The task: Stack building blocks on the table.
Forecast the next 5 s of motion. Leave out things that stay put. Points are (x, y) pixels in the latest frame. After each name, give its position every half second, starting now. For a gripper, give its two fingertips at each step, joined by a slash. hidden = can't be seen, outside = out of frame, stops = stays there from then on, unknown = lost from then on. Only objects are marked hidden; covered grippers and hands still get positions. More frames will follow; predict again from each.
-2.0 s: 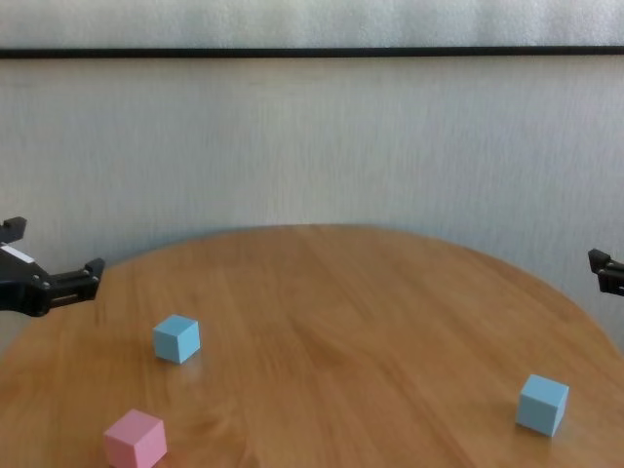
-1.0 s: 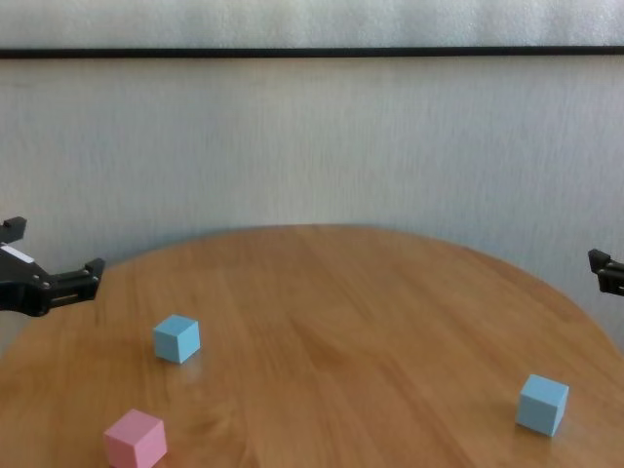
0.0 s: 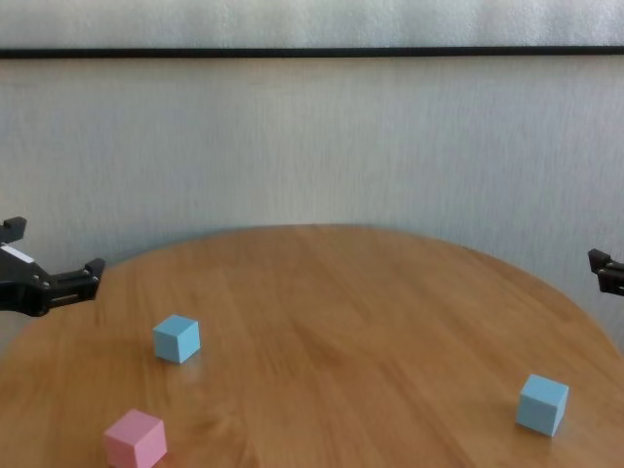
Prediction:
robot's left gripper: (22, 218)/(95, 257) (28, 225)/(99, 265) (34, 260)/(98, 300) (51, 297)/(112, 333) (80, 332)/(144, 368) (92, 379)/(162, 416) (100, 395)/(170, 434) (104, 393)/(172, 432) (103, 391)/(170, 428) (101, 387)/(167, 422) (101, 388)/(168, 419)

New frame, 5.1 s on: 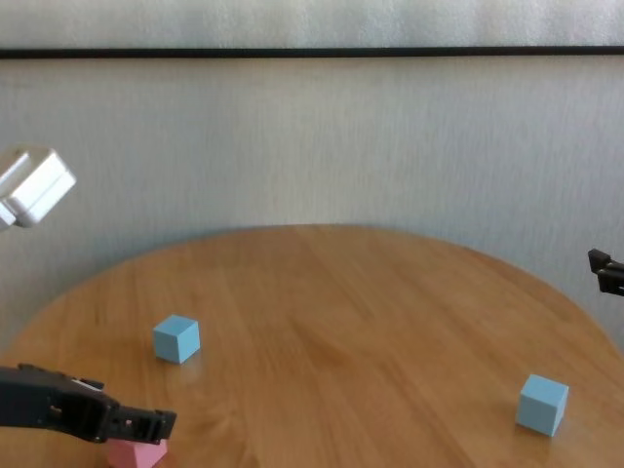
pink cube: (136, 441) (136, 441) (135, 440) (135, 440) (132, 439) (128, 436) (124, 430) (134, 412) (189, 386) (252, 376) (280, 398)
robot's left gripper: (101, 388)/(168, 419) (107, 389)/(171, 423) (106, 396)/(170, 429) (100, 403)/(163, 436) (92, 404)/(154, 442) (95, 406)/(151, 441) (106, 410)/(144, 434) (126, 397)/(151, 415) (184, 367)/(205, 386) (243, 361)/(264, 382) (276, 380)/(297, 401)

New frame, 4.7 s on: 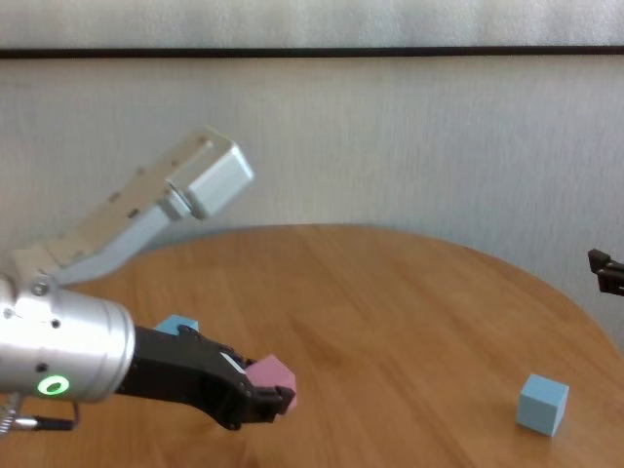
pink cube: (269, 387) (288, 405) (298, 406) (297, 409) (295, 412) stops
robot's left gripper: (259, 369)/(280, 389) (285, 385)/(305, 406) (295, 388)/(316, 409) (289, 383)/(320, 414) (273, 365)/(321, 410) (215, 296)/(276, 325) (101, 216)/(174, 228) (51, 190)/(132, 200) (55, 192)/(135, 203) stops
robot's right gripper: (588, 259)/outside (588, 259)/outside (588, 259)/outside (588, 259)/outside (588, 259)/outside (588, 259)/outside (588, 259)/outside (584, 264)/outside (563, 307)/outside (549, 367)/(606, 326) (536, 393)/(590, 351)

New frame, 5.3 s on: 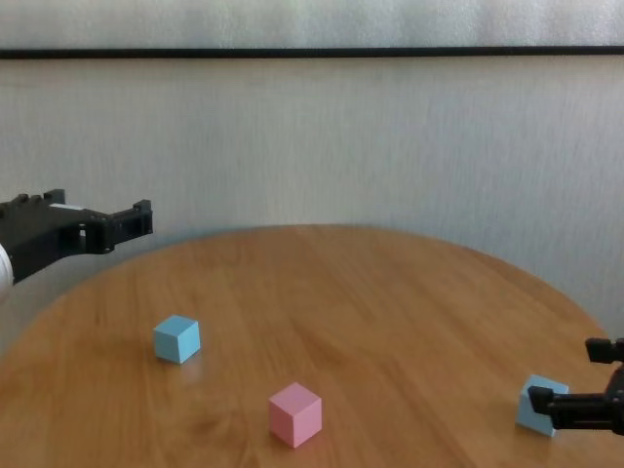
light blue cube: (542, 405) (542, 405) (542, 405) (542, 405) (542, 405) (545, 404) (546, 399) (515, 372) (431, 335) (338, 333) (296, 364)
robot's right gripper: (526, 399)/(580, 358) (516, 403)/(568, 367) (506, 407)/(558, 374) (500, 411)/(551, 379) (499, 411)/(549, 379) (504, 407)/(543, 381) (512, 400)/(536, 385) (484, 371)/(503, 359) (395, 333)/(414, 319) (307, 334)/(326, 318) (266, 361)/(285, 343)

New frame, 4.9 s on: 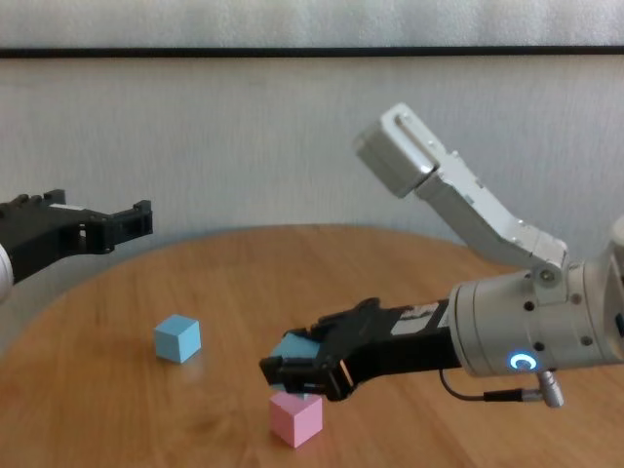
light blue cube: (295, 365) (300, 360) (295, 376) (293, 385) stops
robot's right gripper: (270, 356)/(289, 338) (263, 366)/(283, 348) (259, 376)/(279, 359) (256, 391)/(276, 372) (256, 394)/(276, 375) (255, 392)/(275, 374) (254, 389)/(274, 372) (253, 389)/(273, 372) (252, 390)/(274, 372) (245, 395)/(278, 366) (238, 371)/(289, 331)

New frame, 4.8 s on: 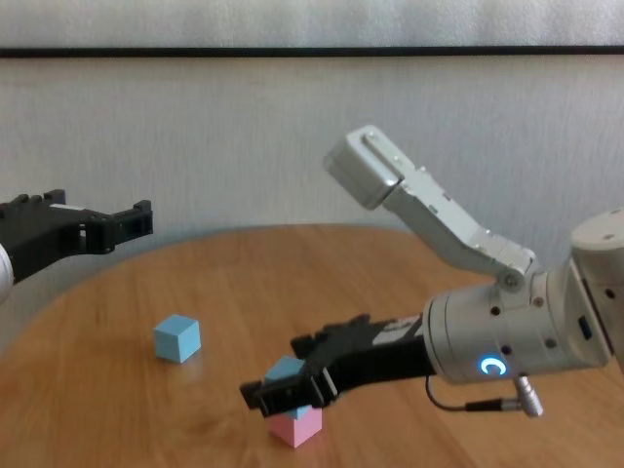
robot's left gripper: (59, 195)/(139, 206) (59, 195)/(139, 206) (59, 194)/(139, 206) (80, 208)/(158, 219) (130, 254)/(204, 265) (123, 265)/(196, 281) (113, 260)/(182, 282) (109, 270)/(177, 289) (125, 283)/(190, 297) (135, 294)/(197, 311) (137, 301)/(198, 319)
robot's right gripper: (239, 387)/(283, 350) (251, 309)/(309, 277) (333, 219)/(396, 209) (366, 212)/(430, 204) (360, 208)/(423, 201) (357, 207)/(420, 200) stops

